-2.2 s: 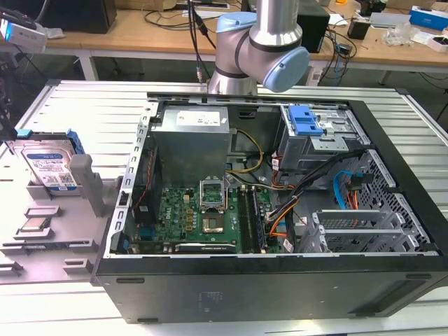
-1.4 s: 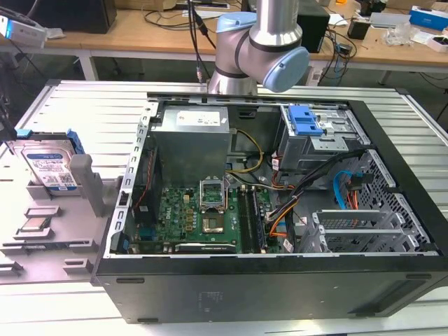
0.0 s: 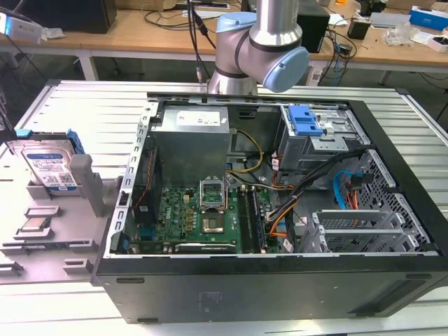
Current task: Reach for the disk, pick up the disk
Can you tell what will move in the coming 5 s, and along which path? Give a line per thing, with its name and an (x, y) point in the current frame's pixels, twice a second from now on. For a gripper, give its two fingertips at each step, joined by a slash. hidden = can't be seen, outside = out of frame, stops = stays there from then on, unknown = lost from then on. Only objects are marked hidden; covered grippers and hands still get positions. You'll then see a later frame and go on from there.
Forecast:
gripper: (13, 148)/(13, 148) (13, 148)/(13, 148) (13, 148)/(13, 148) (13, 148)/(13, 148) (13, 147)/(13, 148) (13, 147)/(13, 147) (13, 147)/(13, 147) (14, 147)/(13, 147) (14, 147)/(14, 147) (14, 146)/(14, 147) (19, 140)/(8, 153)

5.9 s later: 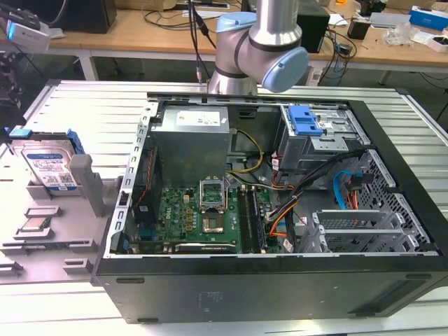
gripper: (23, 133)/(10, 149) (25, 130)/(12, 146) (26, 132)/(13, 148) (32, 134)/(22, 150) (35, 139)/(25, 154) (36, 141)/(26, 157) (37, 142)/(27, 158) (38, 143)/(28, 159) (38, 144)/(29, 160) (39, 146)/(30, 162) (40, 148)/(31, 164)

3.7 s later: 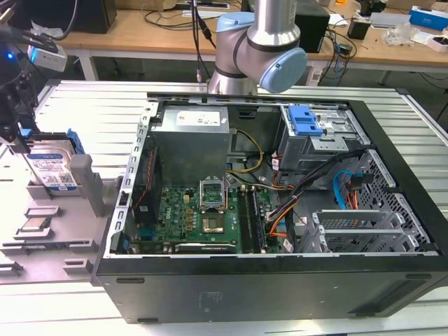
gripper: (38, 144)/(28, 159) (38, 145)/(29, 161) (39, 147)/(30, 162) (41, 149)/(32, 164) (43, 152)/(34, 168) stops

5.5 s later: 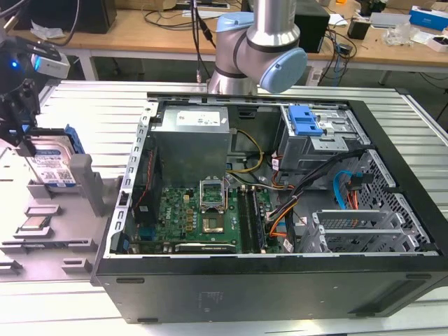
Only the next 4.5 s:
hard disk in blue caddy: (50, 156) (48, 152) (46, 148) (44, 144) (43, 140) (41, 136) (40, 132) (38, 129) (37, 126) (35, 124)
gripper: (40, 151)/(33, 162) (37, 147)/(31, 159) (35, 143)/(28, 154) (32, 139)/(25, 150) (28, 132)/(21, 143) (26, 127)/(18, 138) (23, 123)/(16, 134) (22, 120)/(14, 131) (20, 116)/(12, 127) (19, 115)/(11, 126)

